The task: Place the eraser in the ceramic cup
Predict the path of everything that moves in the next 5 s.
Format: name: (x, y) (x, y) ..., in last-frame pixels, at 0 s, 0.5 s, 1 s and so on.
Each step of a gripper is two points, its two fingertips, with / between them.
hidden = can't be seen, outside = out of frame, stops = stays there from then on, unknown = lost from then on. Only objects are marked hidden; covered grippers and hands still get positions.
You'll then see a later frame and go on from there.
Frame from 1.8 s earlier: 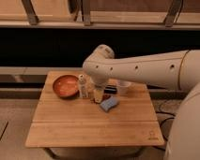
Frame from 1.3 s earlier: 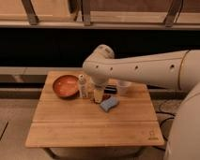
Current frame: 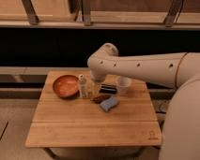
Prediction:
robot's right gripper: (96, 94)/(94, 73) (102, 94)/(100, 74) (99, 95)/(97, 76) (102, 92)/(100, 75) (103, 92)/(102, 75) (102, 92)/(102, 76) (101, 95)/(103, 79) (100, 95)/(101, 79) (100, 95)/(101, 81) (99, 96)/(101, 81) (99, 93)/(100, 84)

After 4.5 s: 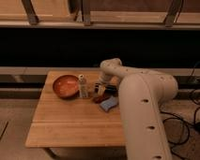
black eraser with white stripes: (106, 89) (106, 89) (102, 81) (98, 73) (106, 64) (113, 54) (121, 56) (121, 58) (126, 55) (133, 59) (132, 67)
robot's right gripper: (99, 96)/(101, 81) (99, 93)/(100, 84) (100, 87)/(100, 86) (93, 73)/(93, 72) (90, 44)/(91, 43) (107, 38)/(108, 37) (123, 53)/(124, 51) (120, 56)/(121, 54) (127, 50)/(128, 49) (136, 53)/(137, 52) (132, 62)/(133, 61)

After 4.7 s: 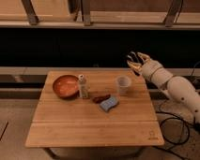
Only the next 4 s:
black eraser with white stripes: (134, 63) (131, 69) (130, 68) (127, 68) (123, 69) (121, 70) (121, 72) stops
robot's right gripper: (134, 57)/(135, 56) (131, 62)/(133, 61) (132, 62)/(133, 61) (126, 60)/(127, 59) (126, 60)/(127, 59) (120, 66)/(121, 65) (121, 65)/(122, 64) (121, 65)/(122, 64) (116, 69)/(126, 60)

